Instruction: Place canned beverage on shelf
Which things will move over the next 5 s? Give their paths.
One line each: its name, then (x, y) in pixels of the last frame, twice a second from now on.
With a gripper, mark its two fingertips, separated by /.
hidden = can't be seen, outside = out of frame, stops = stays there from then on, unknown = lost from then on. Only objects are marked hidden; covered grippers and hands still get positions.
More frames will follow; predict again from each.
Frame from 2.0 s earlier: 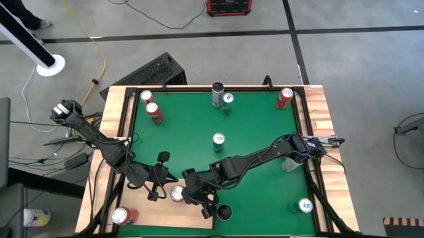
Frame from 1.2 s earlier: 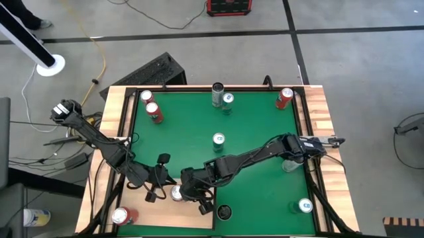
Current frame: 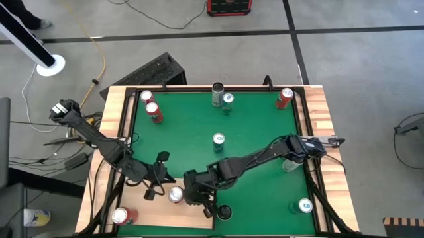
robot's left gripper: (176, 183)/(176, 183) (177, 188)/(177, 188) (173, 186)/(173, 186) (173, 188)/(173, 188) (169, 192)/(169, 192) (165, 187)/(165, 187) (165, 183)/(165, 183) (172, 194)/(168, 200) (180, 194)/(171, 211) (182, 190)/(175, 207) (179, 193)/(172, 210)
robot's right gripper: (190, 203)/(189, 203) (184, 199)/(183, 198) (186, 202)/(186, 202) (182, 207)/(182, 207) (180, 201)/(180, 200) (182, 196)/(182, 195) (197, 184)/(197, 183) (207, 169)/(207, 168) (216, 168)/(216, 167) (218, 162)/(218, 161) (217, 161)/(217, 160)

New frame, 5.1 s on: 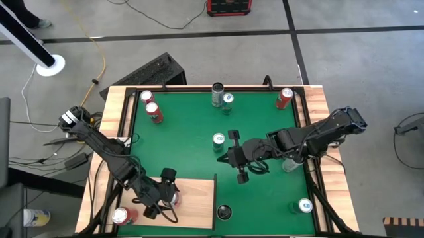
red soda can: (172, 198) (163, 208) (152, 217) (149, 217) (149, 216) (150, 215) stops
robot's left gripper: (178, 193)/(171, 210) (165, 205)/(156, 220) (155, 210)/(146, 225) (152, 207)/(143, 222) (154, 207)/(144, 223) (155, 210)/(145, 226) (156, 209)/(146, 226) (156, 209)/(146, 226) (157, 208)/(148, 225) (157, 206)/(147, 225) (155, 203)/(144, 221)

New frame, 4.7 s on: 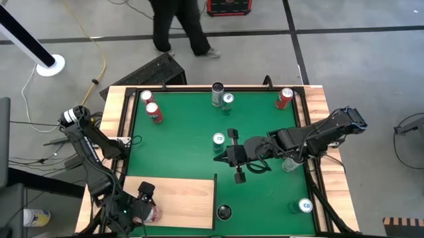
slim teal can: (219, 143) (219, 143) (219, 143) (219, 143) (219, 143) (219, 143) (219, 143) (219, 142) (212, 142) (200, 157) (187, 189)
robot's left gripper: (155, 208)/(145, 226) (158, 198)/(147, 217) (174, 168)/(168, 187) (166, 132)/(165, 150) (170, 138)/(169, 155) (170, 144)/(167, 160) stops
robot's right gripper: (214, 160)/(214, 160) (214, 160)/(214, 160) (219, 162)/(219, 161) (220, 148)/(220, 148) (216, 137)/(216, 133) (215, 146)/(215, 131) (215, 147)/(216, 132) (215, 146)/(217, 131) (216, 141)/(217, 131) (200, 159)/(200, 146) (189, 196)/(187, 181)

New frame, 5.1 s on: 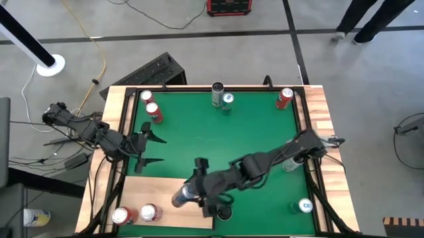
slim teal can: (184, 195) (180, 208) (185, 210) (187, 206) (187, 204) (187, 204) (187, 204) (187, 205) (185, 206) (184, 208) (183, 209)
robot's right gripper: (186, 201)/(185, 186) (183, 214)/(181, 200) (185, 213)/(183, 199) (186, 215)/(182, 195) (191, 209)/(186, 189) (190, 190)/(189, 182) (191, 189)/(191, 189) (192, 196)/(192, 196) (190, 200)/(190, 200) (189, 204)/(189, 204) (188, 204)/(188, 204)

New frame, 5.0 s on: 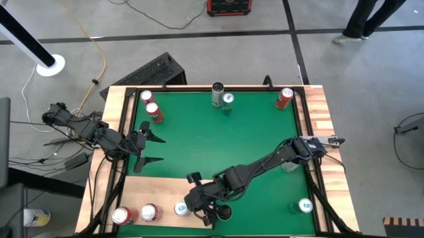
robot's right gripper: (188, 204)/(188, 204) (186, 205)/(186, 205) (185, 208)/(185, 208) (185, 211)/(185, 211) (183, 213)/(183, 213) (183, 210)/(183, 210) (184, 210)/(184, 210) stops

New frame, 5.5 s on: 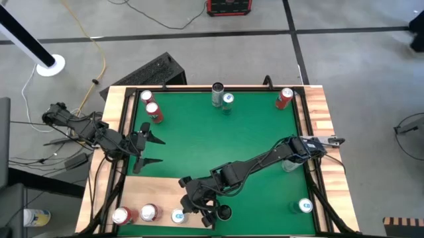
robot's right gripper: (183, 214)/(183, 214) (180, 213)/(180, 213) (178, 213)/(178, 213) (203, 185)/(203, 185) (213, 141)/(213, 140) (212, 85)/(213, 84) (214, 87)/(219, 80) (212, 89)/(218, 79) (213, 89)/(220, 79) (214, 91)/(219, 80) (224, 92)/(229, 81)

